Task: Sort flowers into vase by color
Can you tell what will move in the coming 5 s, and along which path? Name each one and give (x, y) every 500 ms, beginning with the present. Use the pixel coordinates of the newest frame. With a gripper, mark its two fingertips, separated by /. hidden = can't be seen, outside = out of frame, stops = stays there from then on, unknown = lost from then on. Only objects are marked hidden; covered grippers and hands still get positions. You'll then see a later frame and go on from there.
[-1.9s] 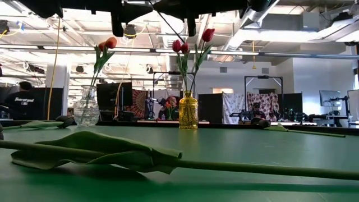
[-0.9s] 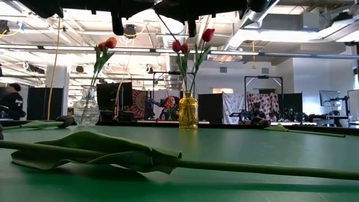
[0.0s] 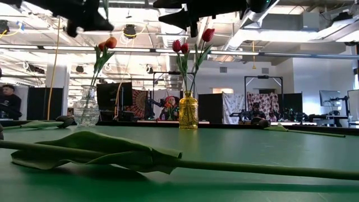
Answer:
orange tulip: (107, 10) (93, 15) (90, 22) (89, 34) (88, 45) (93, 59) (97, 65) stops
robot's left gripper: (113, 29)/(113, 29) (98, 32)/(98, 32) (94, 35)/(94, 35) (91, 43)/(91, 43) (90, 53)/(90, 53) (88, 66)/(90, 66) (84, 66)/(90, 65) (78, 64)/(83, 58) (77, 65)/(82, 59) (80, 63)/(85, 56) (80, 63)/(86, 57)
robot's right gripper: (154, 5)/(159, 19) (154, 5)/(160, 19) (154, 5)/(160, 19) (155, 6)/(160, 20) (155, 6)/(160, 20) (155, 6)/(160, 20) (170, 11)/(175, 24) (225, 65)/(233, 73) (266, 107)/(277, 107) (271, 124)/(284, 124) (276, 129)/(290, 129)

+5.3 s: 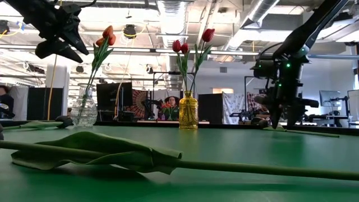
dark purple tulip: (292, 130) (291, 129) (280, 105) (253, 46) (221, 7) (187, 3) (182, 4) (181, 4) (180, 3) (176, 3) (176, 2)
robot's left gripper: (82, 62)/(87, 55) (84, 59)/(89, 52) (88, 20)/(87, 5) outside outside outside outside outside outside outside outside
robot's right gripper: (273, 128)/(287, 129) (284, 137)/(288, 137) (266, 114)/(267, 114) (241, 43)/(241, 43) outside outside outside outside outside outside outside

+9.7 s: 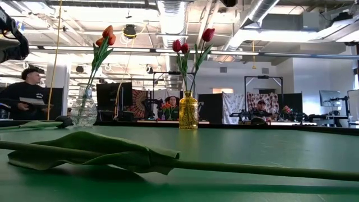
dark purple tulip: (154, 159) (154, 159) (154, 159) (154, 159) (154, 159) (154, 159) (154, 159) (158, 157) (182, 79) (190, 12) (191, 3)
robot's left gripper: outside outside (2, 15)/outside (62, 30)/(52, 13) (74, 36)/(66, 20) (77, 40)/(70, 25) (77, 41)/(70, 26) (78, 41)/(71, 26) (92, 20)/(85, 4) (108, 10)/outside (133, 7)/outside
robot's right gripper: outside outside outside/(168, 4) outside/(183, 37) (197, 57)/(186, 82) (235, 88)/(199, 106) outside/(238, 182) (245, 186)/(244, 186) (230, 92)/(231, 92) (191, 12)/(191, 12) outside

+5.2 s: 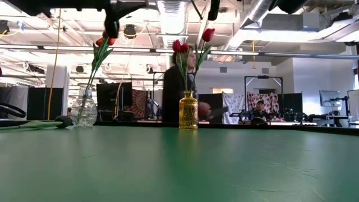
dark purple tulip: (192, 3) (188, 3) (188, 3) (188, 3) (186, 3) (183, 3) (182, 3) (181, 4) (180, 4) (179, 4) hidden
robot's left gripper: (145, 3)/outside outside outside outside outside outside outside outside outside outside outside

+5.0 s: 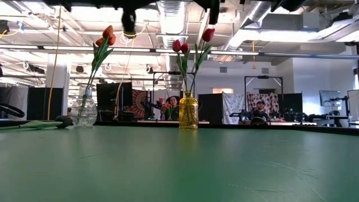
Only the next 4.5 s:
robot's right gripper: outside outside outside outside outside outside outside outside outside/(184, 1) outside/(184, 3)

